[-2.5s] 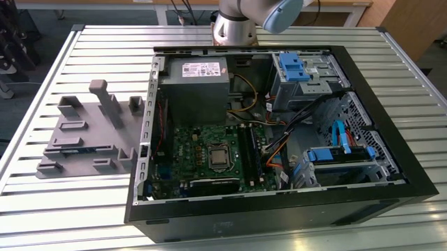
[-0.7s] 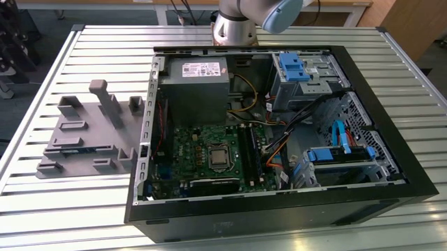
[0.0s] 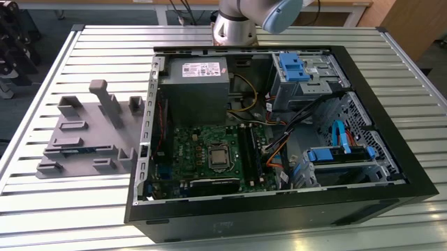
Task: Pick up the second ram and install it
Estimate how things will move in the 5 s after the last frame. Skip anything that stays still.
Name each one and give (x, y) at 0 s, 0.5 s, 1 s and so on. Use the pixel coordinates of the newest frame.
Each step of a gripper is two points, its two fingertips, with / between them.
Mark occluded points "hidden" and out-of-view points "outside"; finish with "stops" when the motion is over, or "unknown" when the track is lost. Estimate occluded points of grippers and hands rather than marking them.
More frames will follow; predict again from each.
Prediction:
gripper: (36, 76)/(29, 87) (37, 79)/(31, 90) (38, 79)/(33, 91) (39, 80)/(33, 91) (40, 81)/(34, 93) (42, 83)/(35, 94) (43, 84)/(37, 95) (44, 85)/(38, 97) (45, 87)/(39, 98) stops

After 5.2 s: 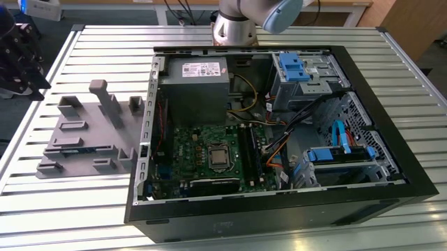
gripper: (48, 90)/(42, 101) (49, 92)/(43, 103) (50, 93)/(44, 105) (50, 95)/(45, 106) (51, 96)/(45, 107) (51, 98)/(46, 109) (52, 100)/(46, 111) (53, 101)/(48, 112) (54, 102)/(49, 113) stops

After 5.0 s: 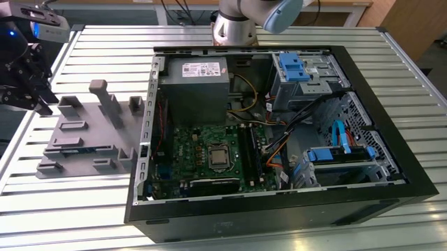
gripper: (56, 104)/(50, 115) (56, 104)/(51, 115) (56, 105)/(51, 116) (57, 105)/(51, 116) (57, 106)/(52, 117) (58, 107)/(53, 118) (58, 107)/(53, 118) (59, 108)/(54, 119) (60, 109)/(55, 120) stops

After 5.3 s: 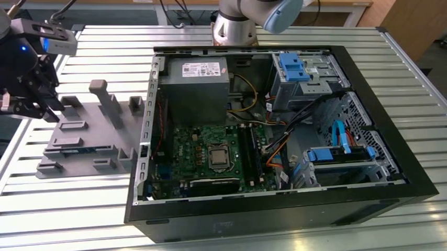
gripper: (62, 112)/(57, 122) (63, 112)/(58, 123) (64, 114)/(59, 125) (65, 116)/(60, 127) (65, 118)/(60, 129) (65, 120)/(61, 130) (66, 122)/(61, 132) (66, 123)/(62, 134) (67, 124)/(63, 135) (68, 126)/(63, 137) (68, 127)/(64, 138)

